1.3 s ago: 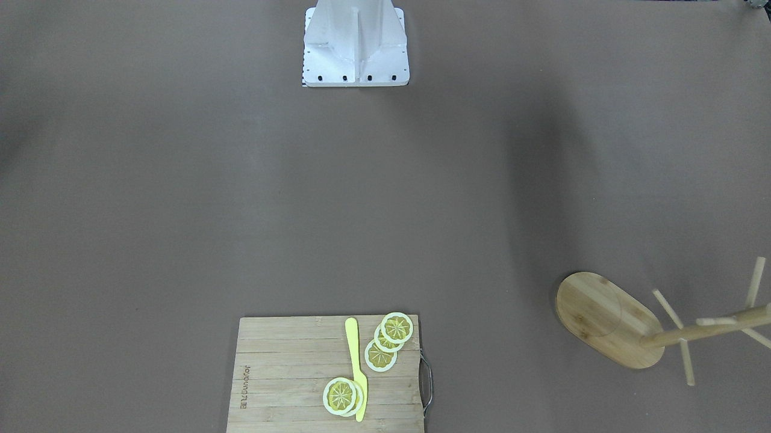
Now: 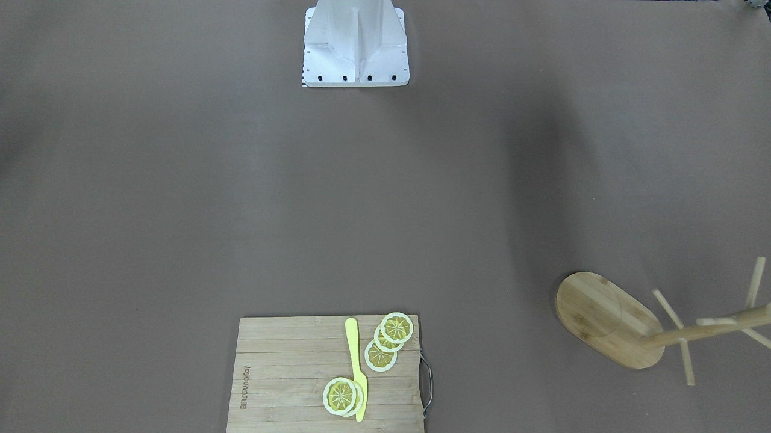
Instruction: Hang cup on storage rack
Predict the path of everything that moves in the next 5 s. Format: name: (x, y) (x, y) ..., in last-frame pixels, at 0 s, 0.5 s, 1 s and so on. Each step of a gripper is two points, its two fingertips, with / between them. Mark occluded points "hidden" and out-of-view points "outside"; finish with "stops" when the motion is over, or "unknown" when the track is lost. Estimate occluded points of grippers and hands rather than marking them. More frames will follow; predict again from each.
blue mug: hidden hidden hidden hidden hidden (182, 248) (264, 236) (345, 224) (356, 223) stops
robot's right gripper: outside outside outside outside outside (164, 246)/(161, 247) (285, 217)/(283, 218) (331, 219)/(329, 220) (332, 221)/(330, 222) (337, 226)/(335, 226) (349, 223)/(337, 225)

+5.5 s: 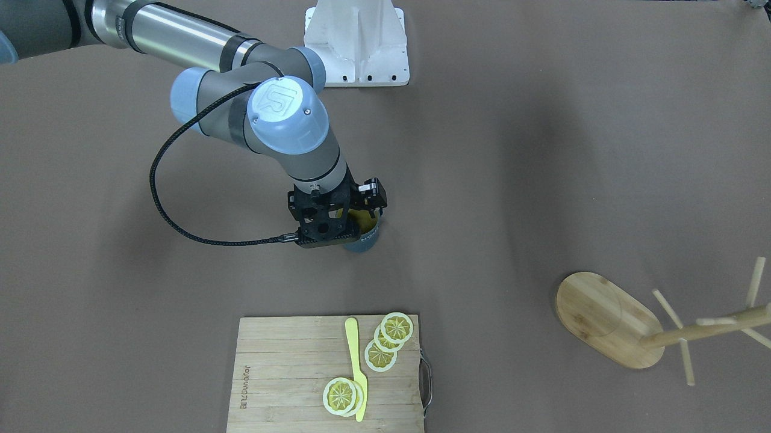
blue mug: (359, 225) (359, 225) (359, 225) (359, 225) (359, 225) (359, 225) (359, 225) (357, 224) (356, 225) (395, 247) (434, 269)
robot's left gripper: outside (768, 123)/(714, 108) (605, 136)/(556, 112) (506, 193)/(465, 167) (446, 201)/(411, 174) (412, 191)/(379, 165) (397, 208)/(364, 184) (395, 214)/(365, 192) (371, 203)/(361, 195) (367, 199)/(358, 193) (413, 216)/(403, 210)
robot's right gripper: (371, 215)/(324, 222) (328, 223)/(278, 229) (256, 238)/(207, 239) (226, 251)/(178, 249) (208, 260)/(160, 256) (204, 263)/(156, 258) (209, 262)/(161, 258) (213, 261)/(165, 257) (217, 260)/(169, 256) (222, 258)/(173, 254) (221, 248)/(171, 247)

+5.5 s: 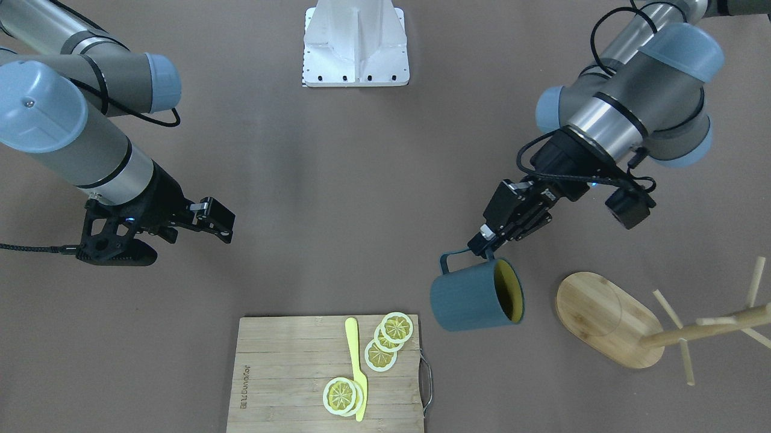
blue mug: (477, 293) (529, 279) (581, 264) (597, 254) (607, 257) (634, 286) (661, 314) (677, 324) (693, 333) (699, 336) (701, 336)
robot's left gripper: (477, 253)/(471, 250) (542, 254)/(545, 251) (592, 230)/(602, 226) (584, 206)/(595, 201) (602, 217)/(614, 213) (634, 249)/(647, 246) (647, 273)/(661, 270) (674, 287)/(689, 286) (684, 294)/(699, 293) (688, 297)/(703, 296) (690, 298)/(705, 298)
robot's right gripper: (229, 238)/(178, 239) (238, 234)/(188, 235) (244, 232)/(194, 234) (245, 232)/(194, 233) (246, 232)/(195, 233) (253, 231)/(203, 233) (255, 229)/(205, 231) (256, 228)/(206, 230) (259, 226)/(209, 228) stops

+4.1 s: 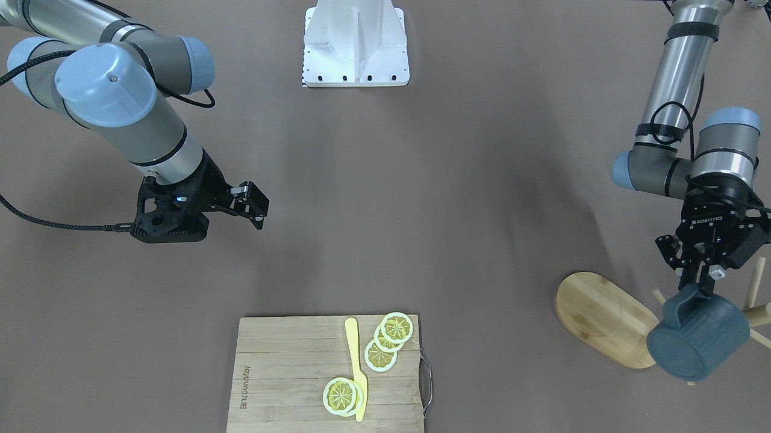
robot's left gripper: (685, 295)/(700, 294) (688, 297)/(704, 297) (690, 298)/(706, 299) (691, 299)/(707, 299) (697, 298)/(712, 298) (692, 297)/(730, 299) (681, 282)/(752, 282) (690, 238)/(766, 232) (712, 174)/outside (759, 156)/outside outside
robot's right gripper: (260, 225)/(210, 228) (261, 224)/(211, 226) (262, 223)/(212, 226) (264, 223)/(214, 225) (264, 222)/(214, 225) (266, 222)/(216, 225) (265, 222)/(216, 224) (265, 221)/(215, 224) (263, 220)/(215, 223) (229, 232)/(180, 234) (133, 258)/(79, 261)

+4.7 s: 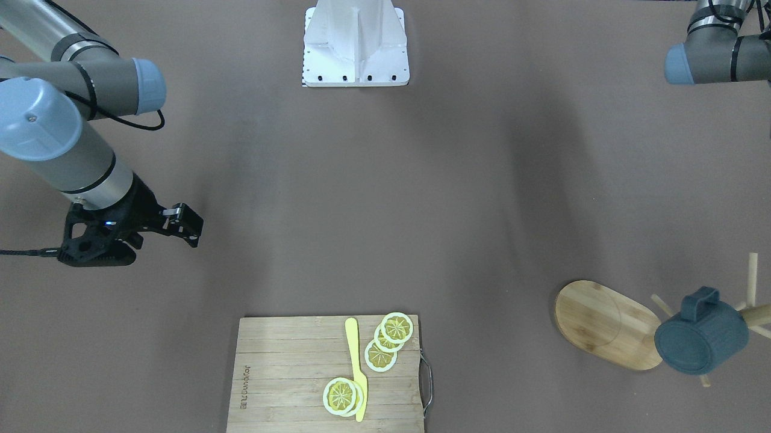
robot's left gripper: outside outside outside outside outside outside outside outside stops
robot's right gripper: (196, 243)/(145, 245) (93, 262)/(36, 265) outside outside outside outside outside outside outside stops

